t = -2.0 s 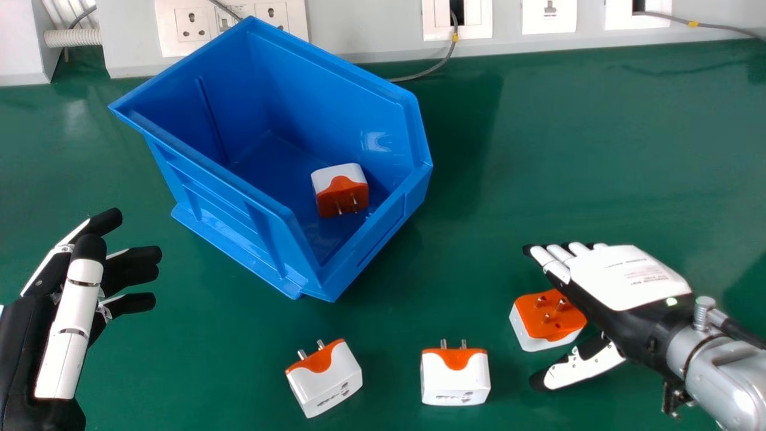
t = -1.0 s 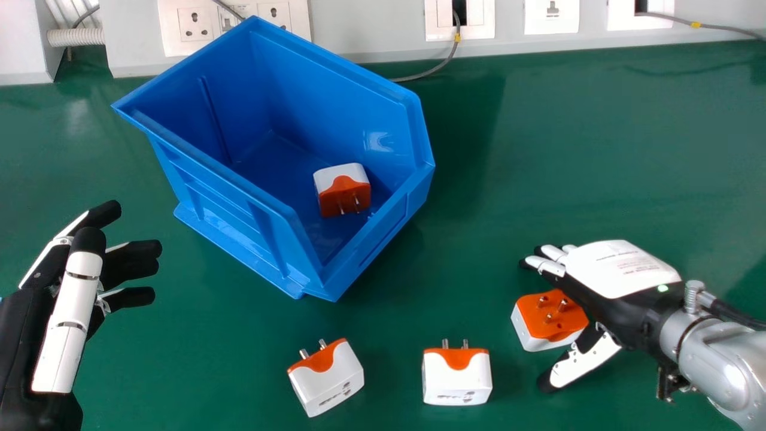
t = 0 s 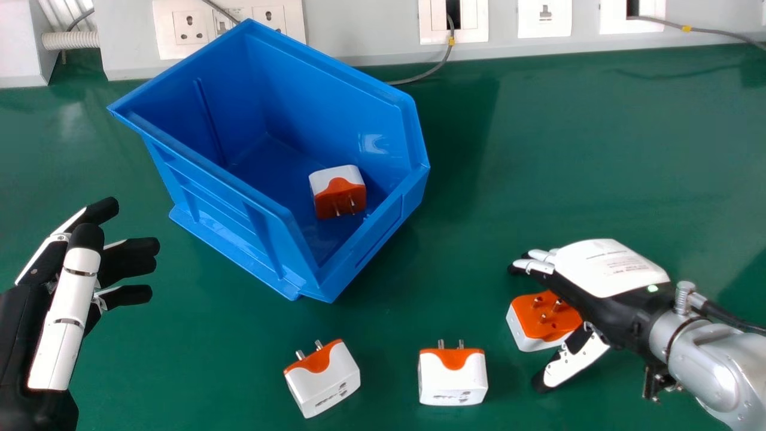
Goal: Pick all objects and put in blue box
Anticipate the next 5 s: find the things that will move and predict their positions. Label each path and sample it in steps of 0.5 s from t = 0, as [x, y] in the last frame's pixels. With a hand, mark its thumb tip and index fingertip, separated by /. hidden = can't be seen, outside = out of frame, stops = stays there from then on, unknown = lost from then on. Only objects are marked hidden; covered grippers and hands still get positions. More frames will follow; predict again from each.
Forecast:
white and orange plug adapter: [545, 320] [545, 319] [545, 318] [549, 319] [555, 321] [557, 321] [553, 317] [553, 316] [558, 311] [562, 309] [567, 309]
blue plastic bin: [276, 160] [279, 160] [281, 160] [285, 160] stops
right robot hand: [537, 383]/[511, 269] [537, 381]/[492, 272] [537, 381]/[488, 282] [545, 381]/[498, 287] [557, 379]/[511, 286] [565, 372]/[524, 285] [567, 362]/[531, 280] [573, 345]/[560, 283] [577, 341]/[571, 278] [580, 340]/[576, 277] [584, 343]/[584, 278]

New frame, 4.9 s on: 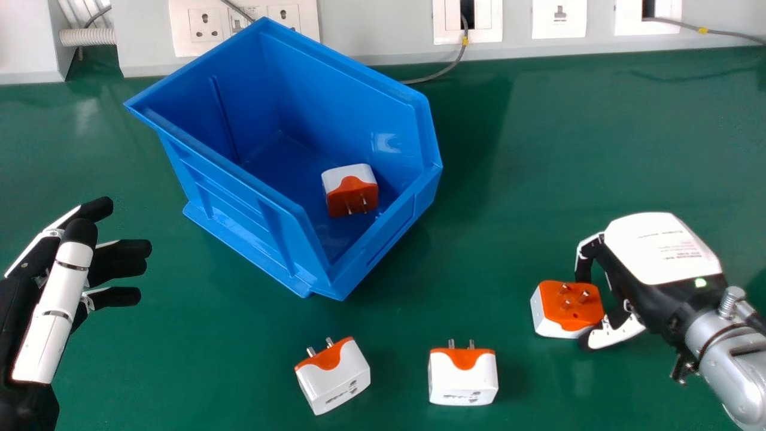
right robot hand: [583, 342]/[583, 278] [589, 343]/[591, 280] [596, 344]/[598, 283] [584, 325]/[588, 267] [577, 329]/[581, 272] [588, 341]/[592, 283] [597, 351]/[599, 290] [593, 356]/[590, 287] [587, 362]/[574, 270] [586, 365]/[559, 259] [590, 372]/[539, 271]

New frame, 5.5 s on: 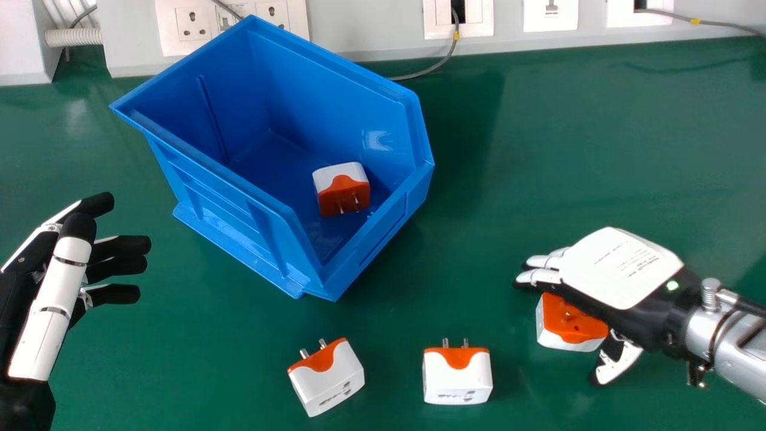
white and orange plug adapter: [572, 321] [573, 321] [574, 322] [574, 322] [574, 322] [577, 320] [592, 314] [613, 311] [626, 311] [622, 311] [626, 304]
left robot hand: [80, 219]/[109, 201] [73, 220]/[101, 203] stops
right robot hand: [595, 380]/[518, 283] [598, 380]/[509, 300] [607, 379]/[513, 316] [615, 373]/[520, 317] [612, 369]/[522, 318] [605, 366]/[532, 320] [609, 356]/[549, 315] [607, 357]/[556, 309] [603, 359]/[557, 305] [592, 354]/[552, 297] [586, 336]/[561, 277]

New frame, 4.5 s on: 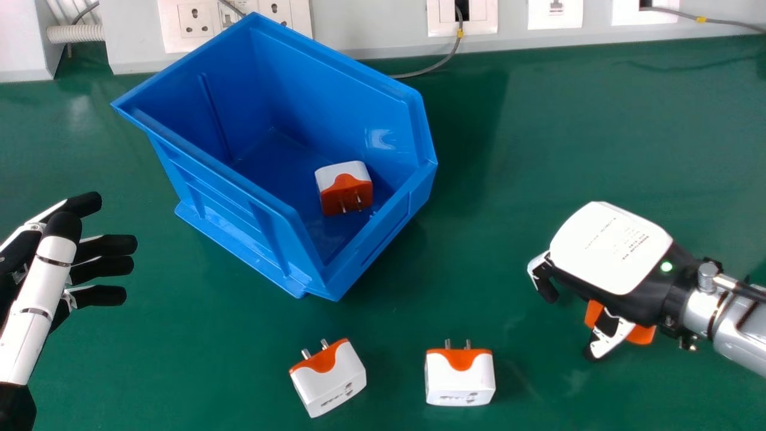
white and orange plug adapter: [622, 311] [626, 304] [613, 273] [612, 265] [582, 261] [564, 263] [533, 261] [483, 230] [429, 192] [389, 169] [353, 160]
left robot hand: [66, 218]/[97, 200] [67, 220]/[98, 204] [83, 217]/[113, 200] [83, 218]/[111, 201] [82, 220]/[110, 203] [81, 222]/[110, 204] [81, 224]/[110, 206] [91, 222]/[117, 204] [102, 220]/[127, 202] [107, 221]/[131, 203] [111, 222]/[136, 204]
right robot hand: [592, 354]/[552, 297] [586, 336]/[561, 277] [557, 296]/[552, 235] [547, 271]/[561, 214] [521, 245]/[545, 199] [512, 225]/[541, 198] [485, 215]/[512, 194] [433, 186]/[462, 162] [376, 151]/[407, 123] [333, 132]/[365, 101] [292, 129]/[324, 94]

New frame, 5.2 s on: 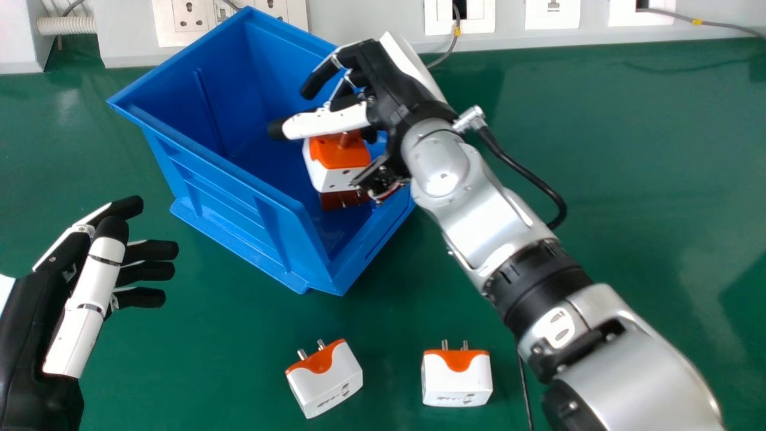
white and orange plug adapter: [337, 158] [334, 154] [332, 149] [335, 142] [319, 142] [260, 134] [265, 134] stops
left robot hand: [114, 223]/[139, 204] [127, 231]/[151, 212] [138, 238]/[161, 219] [141, 234]/[163, 216] [143, 232]/[164, 214] [144, 228]/[166, 211] [149, 224]/[170, 209] [164, 218]/[182, 204] [169, 226]/[185, 213] [167, 235]/[181, 219] [164, 244]/[178, 225]
right robot hand: [273, 129]/[306, 93] [270, 126]/[304, 89] [268, 121]/[303, 82] [271, 105]/[307, 67] [268, 80]/[308, 47] [265, 54]/[316, 22] [268, 37]/[319, 11] [312, 0]/[360, 0] [394, 24]/[441, 16] [422, 147]/[463, 94] [450, 269]/[485, 172]

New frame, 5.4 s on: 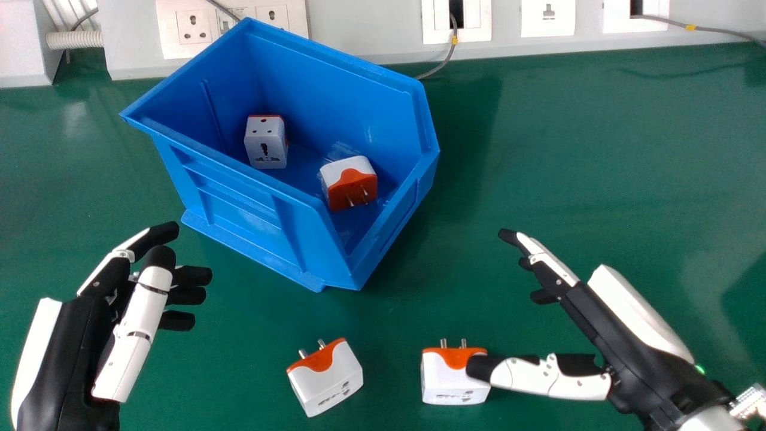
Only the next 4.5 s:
left robot hand: [162, 251]/[175, 230] [159, 245]/[173, 223] [157, 239]/[172, 216] [157, 232]/[174, 211] [158, 225]/[176, 207] [158, 219]/[177, 204] stops
right robot hand: [472, 366]/[503, 235] [469, 397]/[487, 255] [465, 421]/[471, 274] [455, 421]/[458, 288] [446, 421]/[444, 302] [436, 421]/[430, 314] [426, 425]/[419, 322] [428, 426]/[419, 326] [447, 428]/[419, 329] [458, 426]/[421, 335]

